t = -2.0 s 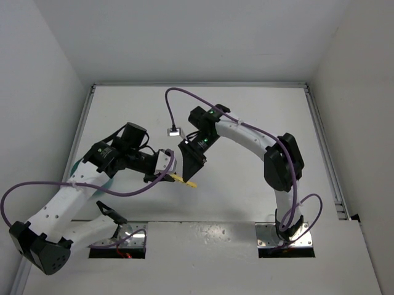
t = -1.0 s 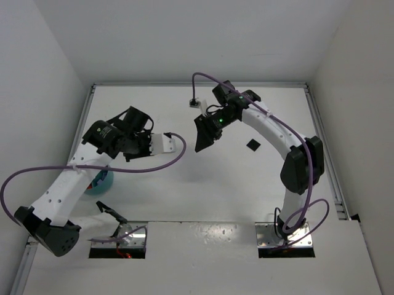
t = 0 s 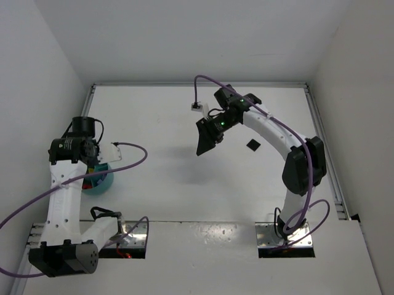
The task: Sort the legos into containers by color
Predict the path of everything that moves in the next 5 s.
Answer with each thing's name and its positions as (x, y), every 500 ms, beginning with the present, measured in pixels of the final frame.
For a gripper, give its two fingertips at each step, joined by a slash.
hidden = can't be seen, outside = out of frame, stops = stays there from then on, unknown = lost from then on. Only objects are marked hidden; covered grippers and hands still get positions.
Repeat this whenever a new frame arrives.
robot's left gripper: (69, 159)/(70, 163) (69, 167)/(69, 170) (74, 168)/(74, 171) (78, 169)/(78, 172) (78, 160)/(80, 174) (70, 112)/(80, 126) (118, 92)/(136, 106) (129, 99)/(146, 109) (130, 100)/(148, 108) (148, 111)/(164, 122) (155, 105)/(171, 117)
robot's right gripper: (197, 153)/(201, 150) (198, 154)/(201, 150) (198, 155)/(202, 151) (199, 155)/(202, 152) (199, 155)/(202, 152) (207, 153)/(212, 148) (232, 143)/(241, 134) (247, 140)/(261, 130) (253, 142)/(266, 133) (260, 138)/(271, 128) (255, 138)/(264, 128)

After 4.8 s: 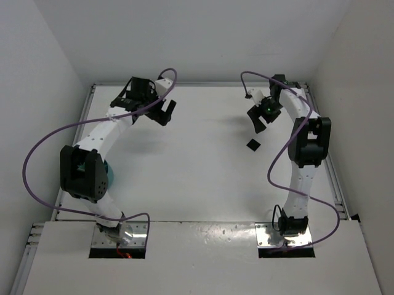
black square lego plate: (254, 145) (254, 145) (254, 145) (254, 145) (254, 145) (254, 145) (253, 145) (241, 135) (212, 123) (195, 120) (191, 120)
robot's left gripper: (155, 107)/(171, 119) (157, 101)/(173, 112) (157, 101)/(174, 110) (156, 101)/(173, 110) (156, 101)/(173, 110) (156, 102)/(173, 110) (155, 102)/(172, 110) (151, 102)/(167, 107) (168, 109)/(176, 108) (181, 108)/(185, 107) (183, 112)/(186, 110)
robot's right gripper: (257, 132)/(266, 123) (253, 141)/(261, 130) (250, 151)/(259, 141) (248, 150)/(258, 139) (249, 153)/(258, 143) (250, 152)/(259, 143) (252, 151)/(258, 144) (243, 144)/(249, 139) (208, 121)/(212, 115) (193, 124)/(197, 117) (190, 123)/(194, 116)

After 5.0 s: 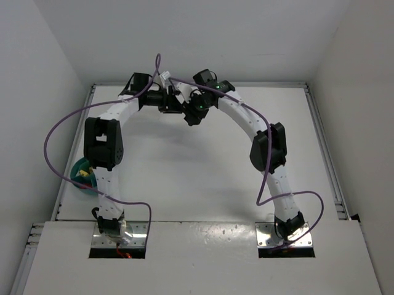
black square lego plate: (191, 120) (190, 122) (190, 122) (189, 123) (187, 124) (159, 123) (122, 121) (97, 133) (91, 142) (91, 150) (91, 155)
robot's left gripper: (183, 112)/(186, 110) (185, 112)/(188, 111) (186, 115)/(188, 114) (187, 117)/(189, 117) (189, 121)/(189, 121) (171, 116)/(172, 116) (120, 118)/(121, 119) (96, 135)/(96, 136) (92, 143)/(92, 144) (93, 153)/(93, 153) (91, 157)/(91, 157)
robot's right gripper: (190, 123)/(194, 116) (189, 126)/(193, 118) (189, 125)/(193, 118) (189, 125)/(193, 118) (190, 128)/(196, 119) (206, 135)/(215, 121) (207, 139)/(216, 127) (204, 139)/(213, 127) (203, 139)/(212, 128) stops

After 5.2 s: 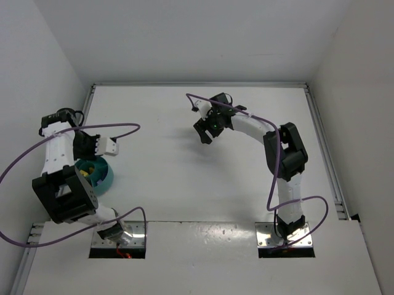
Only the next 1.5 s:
black square lego plate: (92, 156) (100, 162) hidden hidden
robot's left gripper: (91, 158)/(91, 159) (92, 156)/(91, 163) (98, 111)/(103, 122) (150, 108)/(164, 117)
robot's right gripper: (202, 141)/(212, 130) (202, 141)/(211, 130) (201, 140)/(211, 130) (213, 125)/(228, 116)

